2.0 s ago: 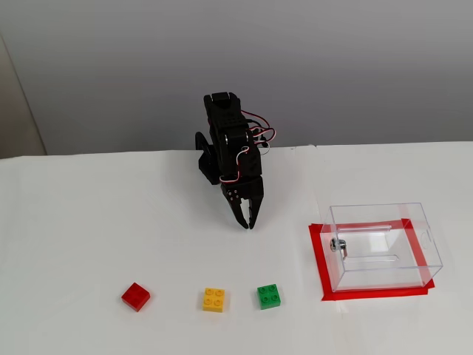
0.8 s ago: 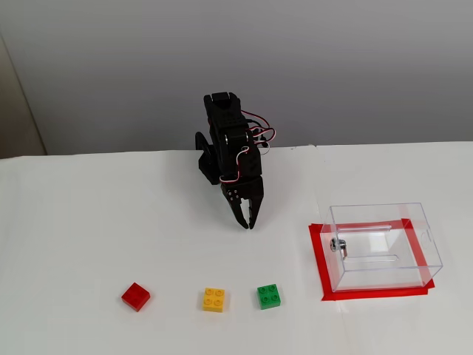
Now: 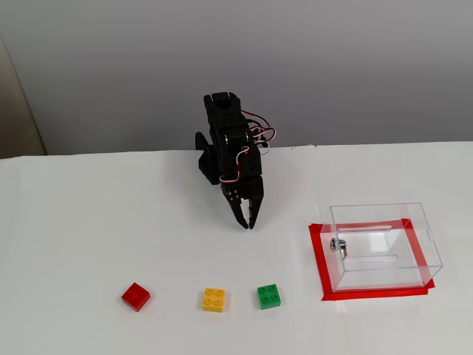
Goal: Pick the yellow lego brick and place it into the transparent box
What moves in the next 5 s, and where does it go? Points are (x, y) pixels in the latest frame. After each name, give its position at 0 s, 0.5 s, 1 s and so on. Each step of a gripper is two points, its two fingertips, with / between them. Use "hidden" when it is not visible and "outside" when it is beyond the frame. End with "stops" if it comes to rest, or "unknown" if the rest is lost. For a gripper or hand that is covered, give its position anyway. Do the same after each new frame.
black robot gripper: (247, 228)/(251, 228) (247, 228)/(251, 228) (249, 225)/(253, 225) (243, 226)/(248, 226) (207, 227)/(212, 229) (210, 260)/(215, 261) (194, 273)/(214, 275) (166, 273)/(210, 277) (169, 287)/(214, 291) (177, 295)/(221, 298) (181, 299)/(224, 301)

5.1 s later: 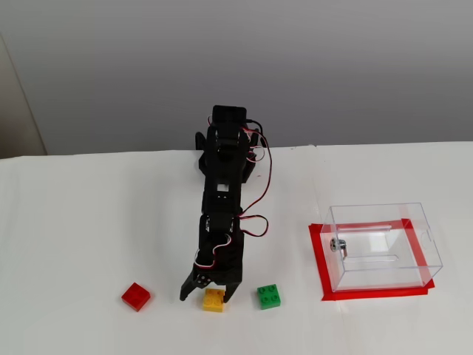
yellow lego brick: (214, 300) (214, 300) (214, 300) (215, 299) (220, 295) (247, 270) (313, 238) (361, 217) (376, 220) (392, 223) (382, 246)
black robot gripper: (182, 300)/(225, 302) (183, 300)/(225, 302) (201, 302)/(225, 302) (202, 301)/(227, 301) (207, 296)/(232, 295) (234, 273)/(259, 269) (301, 243)/(322, 231) (353, 224)/(368, 208) (370, 227)/(382, 210) (388, 230)/(397, 212) (384, 236)/(397, 213)

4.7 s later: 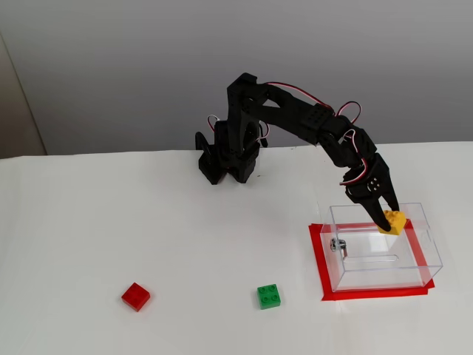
yellow lego brick: (392, 223) (375, 261) stops
black robot gripper: (388, 230)/(397, 212) (381, 240)/(397, 213) (375, 245)/(393, 218) (353, 220)/(358, 218) (276, 226)/(281, 226) (256, 233)/(260, 234) stops

